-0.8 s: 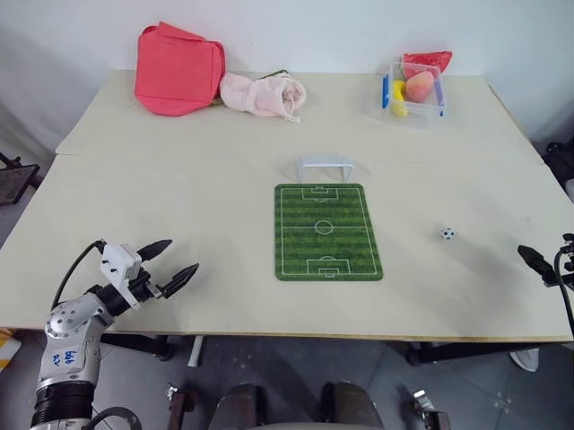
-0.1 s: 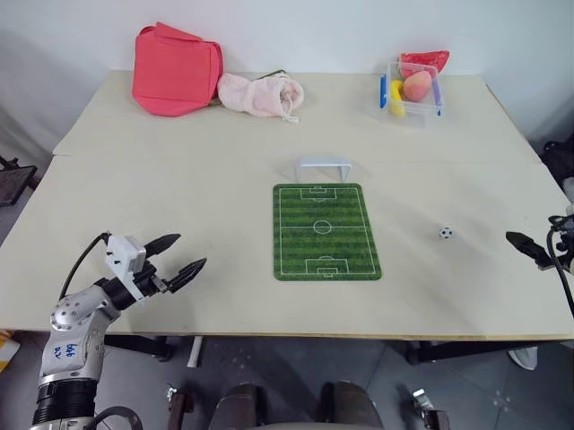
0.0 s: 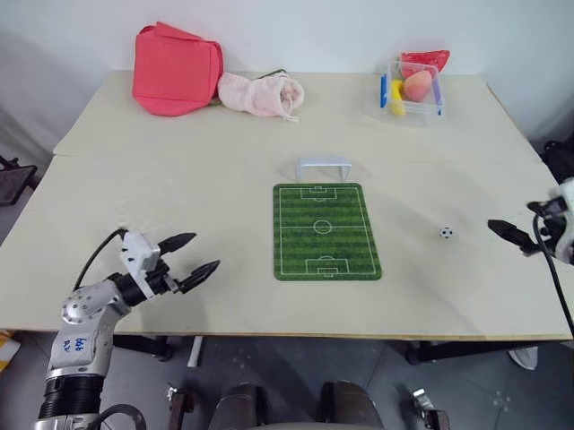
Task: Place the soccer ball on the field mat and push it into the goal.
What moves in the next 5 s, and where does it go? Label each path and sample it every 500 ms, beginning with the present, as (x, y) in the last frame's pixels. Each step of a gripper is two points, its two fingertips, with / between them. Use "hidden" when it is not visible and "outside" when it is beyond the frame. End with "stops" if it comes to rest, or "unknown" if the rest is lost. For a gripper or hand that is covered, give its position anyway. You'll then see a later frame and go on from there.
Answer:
small soccer ball: (448, 234) (448, 234) (448, 234) (435, 213) (335, 260) (333, 262) (330, 264) (329, 263) (329, 262) (329, 261) (324, 207)
left gripper: (196, 234)/(220, 261) (220, 234)/(239, 266) (221, 233)/(240, 266) (226, 236)/(244, 270) (251, 250)/(264, 288) (250, 245)/(262, 283) (248, 240)/(261, 279) (248, 237)/(260, 276) (248, 237)/(259, 276) (248, 236)/(258, 275) (243, 228)/(256, 266)
right gripper: (488, 222)/(526, 205) (434, 227)/(459, 203) (435, 243)/(453, 224) (424, 218)/(430, 208) (330, 269)/(329, 254) (327, 273)/(326, 255) (325, 277)/(322, 256) (324, 274)/(322, 248) (323, 274)/(322, 259) (320, 275)/(321, 269) (334, 201)/(335, 196)

